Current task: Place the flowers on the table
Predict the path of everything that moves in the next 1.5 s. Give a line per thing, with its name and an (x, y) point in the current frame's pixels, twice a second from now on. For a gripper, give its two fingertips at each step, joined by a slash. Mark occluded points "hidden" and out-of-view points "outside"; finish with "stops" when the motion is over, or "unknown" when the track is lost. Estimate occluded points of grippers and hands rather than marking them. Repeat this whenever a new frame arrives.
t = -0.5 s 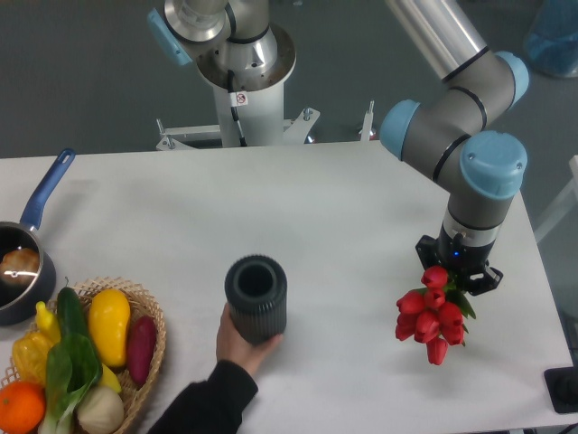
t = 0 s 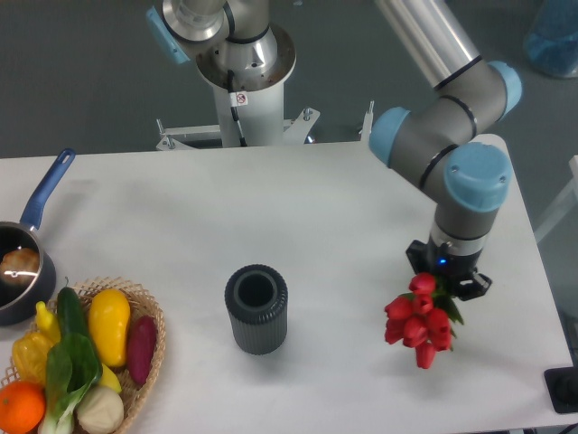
red tulip bouquet: (422, 317) (395, 322) (383, 335) (385, 335)
robot gripper: (436, 290)/(449, 297) (407, 291)/(423, 299) (386, 287)/(421, 307) (390, 281)/(439, 310)

